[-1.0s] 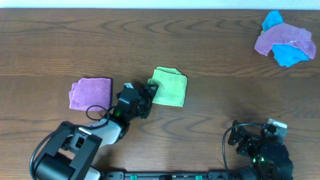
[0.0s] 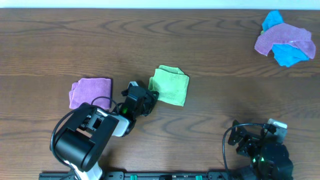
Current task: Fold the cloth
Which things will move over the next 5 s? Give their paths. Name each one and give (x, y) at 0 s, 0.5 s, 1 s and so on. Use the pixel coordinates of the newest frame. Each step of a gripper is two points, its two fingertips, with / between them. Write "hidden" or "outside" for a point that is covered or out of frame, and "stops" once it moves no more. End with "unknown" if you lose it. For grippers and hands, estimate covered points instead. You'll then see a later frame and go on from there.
folded green cloth: (170, 86) (159, 89) (145, 89) (127, 88) (110, 86) (99, 83) (96, 90) (90, 98) (89, 101) stops
robot's left gripper: (157, 94)/(157, 94) (145, 93)/(146, 93) (140, 93)/(140, 92) (129, 89)/(129, 89) (101, 86)/(101, 86) (87, 79)/(88, 79) (86, 92)/(87, 91) (74, 103)/(75, 102) (66, 113)/(80, 93) (61, 112)/(75, 92) (70, 100)/(86, 84)

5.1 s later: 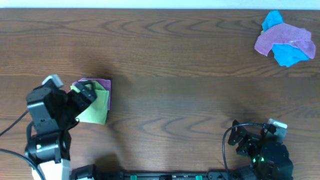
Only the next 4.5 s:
robot's left gripper: (77, 95)/(94, 81) (75, 86)/(99, 77) (74, 101)/(102, 103) (76, 119)/(103, 120) (81, 124)/(106, 126) stops
robot's right gripper: (235, 121)/(261, 129) (235, 121)/(261, 129) (235, 121)/(261, 129) (235, 121)/(261, 129) (235, 121)/(261, 129) (235, 121)/(261, 129) (234, 122)/(260, 130) (225, 130)/(251, 130) stops

